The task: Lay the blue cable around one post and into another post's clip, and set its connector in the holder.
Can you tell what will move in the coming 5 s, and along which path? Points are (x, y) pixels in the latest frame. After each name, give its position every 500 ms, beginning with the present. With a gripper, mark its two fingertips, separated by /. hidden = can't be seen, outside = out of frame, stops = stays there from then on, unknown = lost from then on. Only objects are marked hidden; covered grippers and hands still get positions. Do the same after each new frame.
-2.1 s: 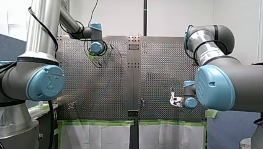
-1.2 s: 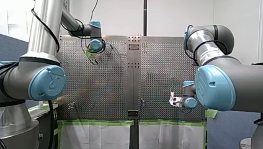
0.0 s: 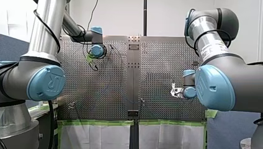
blue cable: (122, 85) (123, 84) (124, 82) (126, 81) (126, 81) (128, 80) stops
right gripper: (181, 89)/(181, 91) (180, 79)/(180, 80) (182, 72)/(182, 74) (185, 69)/(185, 70) (188, 68)/(188, 70) (191, 65)/(191, 67) (195, 65)/(195, 67) (199, 63)/(199, 64) (200, 62)/(200, 64) (199, 63)/(199, 65) (197, 64)/(197, 65)

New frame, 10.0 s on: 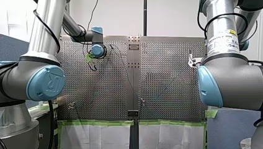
left gripper: (106, 51)/(106, 52) (108, 51)/(108, 53) (110, 51)/(110, 53) (110, 49)/(109, 53) (108, 46)/(107, 51) (107, 43)/(106, 47) (107, 43)/(106, 47) (104, 36)/(102, 40) (103, 35)/(101, 39) (103, 39)/(101, 42) (102, 42)/(99, 45)

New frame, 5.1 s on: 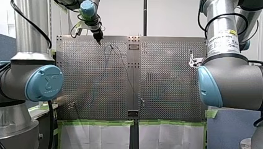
left gripper: (101, 43)/(99, 45) (100, 44)/(98, 46) (99, 44)/(97, 47) (99, 45)/(97, 47) (105, 51)/(103, 53) (114, 63)/(111, 67) (118, 81)/(115, 85) (116, 94)/(112, 99) (114, 104)/(110, 109) (115, 102)/(112, 107) (118, 94)/(116, 100)

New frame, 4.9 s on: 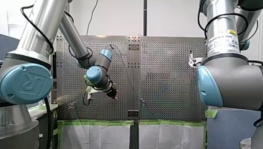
left gripper: (118, 95)/(116, 101) (119, 88)/(117, 95) (119, 81)/(118, 88) (118, 79)/(117, 87) (118, 76)/(118, 84) (117, 72)/(118, 81) (117, 72)/(118, 80) stops

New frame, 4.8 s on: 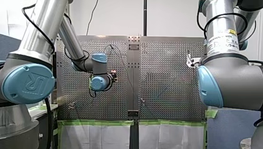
left gripper: (115, 72)/(117, 80) (115, 72)/(116, 80) (114, 72)/(116, 80) (114, 72)/(115, 80) (114, 72)/(115, 80) (114, 72)/(115, 80) (113, 73)/(115, 81) (113, 74)/(114, 82) (113, 77)/(113, 85) (112, 79)/(112, 87) (111, 79)/(111, 87)
right gripper: (195, 60)/(195, 67) (194, 60)/(194, 67) (194, 60)/(194, 67) (192, 60)/(193, 67) (191, 59)/(191, 66) (191, 58)/(192, 65) (188, 55)/(188, 63) (184, 53)/(185, 61) (177, 55)/(178, 63) (167, 62)/(168, 70) (158, 67)/(159, 75)

